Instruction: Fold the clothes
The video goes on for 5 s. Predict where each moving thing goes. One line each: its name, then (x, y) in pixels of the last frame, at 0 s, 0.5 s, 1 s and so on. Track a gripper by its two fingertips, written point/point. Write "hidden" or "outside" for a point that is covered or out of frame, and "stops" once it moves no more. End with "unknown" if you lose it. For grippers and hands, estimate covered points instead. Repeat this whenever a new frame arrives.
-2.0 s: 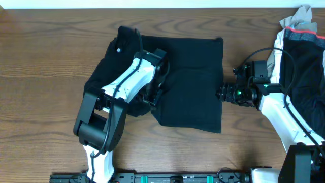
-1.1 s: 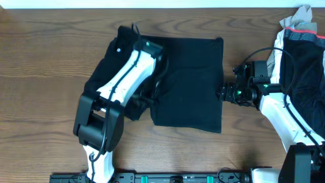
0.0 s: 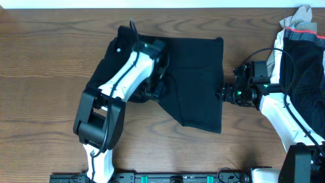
black t-shirt: (164, 77) (163, 77) (162, 78) (161, 79) (160, 81) (160, 81) (159, 82) (162, 85) stops
robot's left gripper: (142, 98)/(156, 103) (144, 98)/(151, 100) (134, 104)/(135, 105) (114, 113)/(115, 113) (101, 114)/(102, 114) (100, 115)/(101, 115) (97, 116)/(101, 116) (94, 116)/(106, 117) (134, 113)/(148, 116) (144, 135)/(162, 139) (154, 134)/(157, 135)
robot's right gripper: (217, 93)/(232, 97) (217, 93)/(232, 97) (217, 95)/(232, 98) (218, 105)/(232, 110) (210, 124)/(221, 129) (223, 127)/(223, 127) (246, 118)/(246, 118) (245, 117)/(256, 121) (236, 113)/(254, 121) (231, 111)/(249, 119) (231, 111)/(248, 120)

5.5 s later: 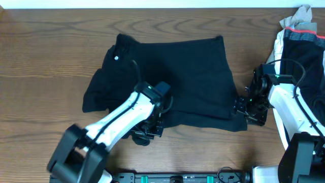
black t-shirt: (162, 86) (162, 89) (162, 92) (162, 94) (162, 94) (169, 92) (184, 87) stops
robot's left gripper: (149, 139)/(150, 140) (143, 148)/(144, 148) (135, 147)/(149, 150) (128, 118)/(131, 118) (127, 106)/(130, 106) (121, 91)/(130, 91) (121, 92)/(138, 93) (110, 87)/(120, 85) (111, 74)/(122, 74) (116, 71)/(116, 71) (107, 70)/(119, 69)
robot's right gripper: (230, 115)/(247, 122) (230, 107)/(233, 109) (226, 108)/(230, 110) (218, 84)/(218, 84) (210, 67)/(210, 67) (216, 52)/(216, 52) (244, 47)/(246, 48) (225, 39)/(229, 41) (201, 47)/(205, 47) (191, 61)/(196, 60) (189, 76)/(193, 76)

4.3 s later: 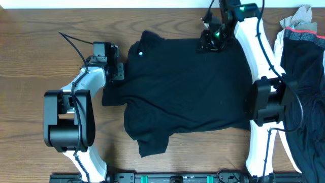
robot's left gripper: (116, 71)/(119, 71) (104, 71)/(114, 70) (117, 70)/(120, 70) (108, 67)/(108, 67) (109, 64)/(122, 63) (115, 69)/(124, 68) (124, 69)/(124, 69) (109, 62)/(117, 61) (120, 67)/(129, 67) (117, 65)/(127, 66) (112, 66)/(123, 66)
robot's right gripper: (196, 52)/(201, 52) (189, 74)/(193, 74) (189, 76)/(193, 76) stops

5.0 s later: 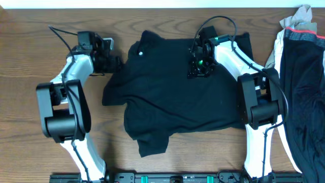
robot's left gripper: (112, 66)/(123, 66) (125, 69)/(128, 69) (118, 65)/(118, 65) (125, 75)/(125, 75) (127, 76)/(128, 76) (106, 67)/(107, 67) (100, 72)/(105, 71) (111, 87)/(114, 86) (95, 78)/(97, 78) (87, 72)/(99, 70) (133, 69)/(139, 71)
robot's right gripper: (189, 77)/(194, 77) (189, 77)/(194, 77) (189, 77)/(194, 77) (188, 77)/(194, 77) (188, 77)/(194, 77) (188, 77)/(194, 77) (187, 78)/(196, 78) (187, 81)/(198, 81) (195, 82)/(206, 83) (212, 67)/(226, 68) (237, 86)/(239, 86)

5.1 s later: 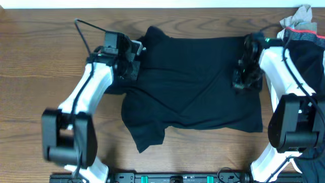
black t-shirt: (184, 85) (184, 85) (169, 83) (169, 83) (169, 83) (168, 83) (165, 85) (163, 87) stops
robot's left gripper: (135, 68)/(140, 70) (126, 76)/(130, 77) (106, 70)/(116, 70) (107, 91)/(119, 88) (121, 124)/(126, 122) (120, 128)/(120, 128) (105, 134)/(106, 133) (100, 137)/(103, 135) (92, 128)/(97, 125) (97, 139)/(109, 131) (110, 158)/(120, 145)
robot's right gripper: (237, 94)/(237, 94) (235, 112)/(235, 112) (232, 108)/(233, 108) (225, 99)/(231, 100) (224, 100)/(231, 101) (224, 93)/(230, 94) (222, 88)/(225, 89) (228, 83)/(229, 83) (229, 78)/(237, 80) (232, 81)/(243, 83) (232, 82)/(242, 84)

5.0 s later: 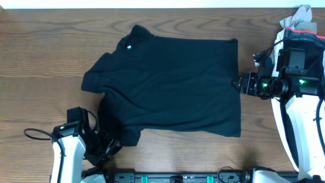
black t-shirt: (163, 87) (163, 87) (163, 86) (165, 81) (165, 81) (165, 81) (165, 81) (164, 80) (163, 77) (163, 77) (164, 80)
robot's left gripper: (110, 158)/(120, 145) (113, 144)/(116, 138) (114, 140)/(114, 139) (97, 115)/(98, 115) (97, 116)/(98, 115) (97, 116)/(97, 115) (97, 116)/(97, 115) (97, 118)/(97, 118) (91, 113)/(91, 112) stops
robot's right gripper: (232, 82)/(242, 84) (232, 82)/(242, 85) (232, 83)/(242, 85) (230, 100)/(241, 105) (225, 125)/(236, 132) (227, 133)/(231, 137) (229, 136)/(229, 136) (233, 114)/(233, 114) (247, 107)/(247, 107) (244, 106)/(244, 106) (234, 113)/(236, 114)

